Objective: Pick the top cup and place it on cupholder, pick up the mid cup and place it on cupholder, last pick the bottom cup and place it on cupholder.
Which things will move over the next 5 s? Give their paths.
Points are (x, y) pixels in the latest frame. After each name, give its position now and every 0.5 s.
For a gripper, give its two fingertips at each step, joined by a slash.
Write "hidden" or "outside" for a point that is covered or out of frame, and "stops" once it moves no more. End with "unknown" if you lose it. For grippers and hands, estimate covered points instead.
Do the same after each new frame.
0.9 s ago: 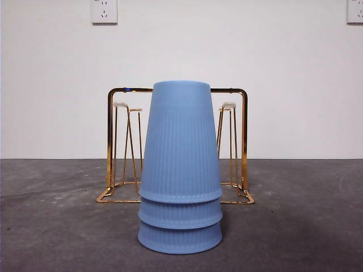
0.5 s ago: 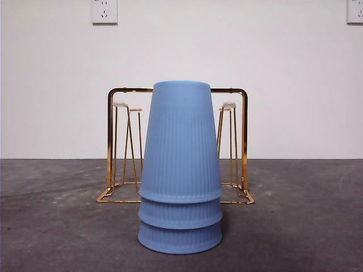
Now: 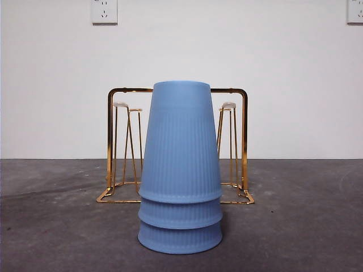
blue ribbed cup: (181, 143) (181, 143) (181, 143) (181, 143) (181, 143) (181, 143) (181, 143) (181, 142) (181, 100) (201, 40) (222, 52)
right gripper: outside outside outside outside (188, 4)/(220, 45) (164, 47)/(201, 77) (156, 92)/(204, 107) (157, 99)/(201, 105) (157, 58)/(202, 68) outside (209, 36)/(244, 41)

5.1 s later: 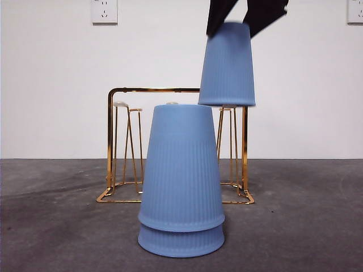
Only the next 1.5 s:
blue ribbed cup: (227, 65) (228, 123) (229, 138) (228, 138)
right gripper: (209, 36)/(244, 41) (208, 94)/(240, 94) (206, 107)/(241, 109) (235, 21)/(271, 38)

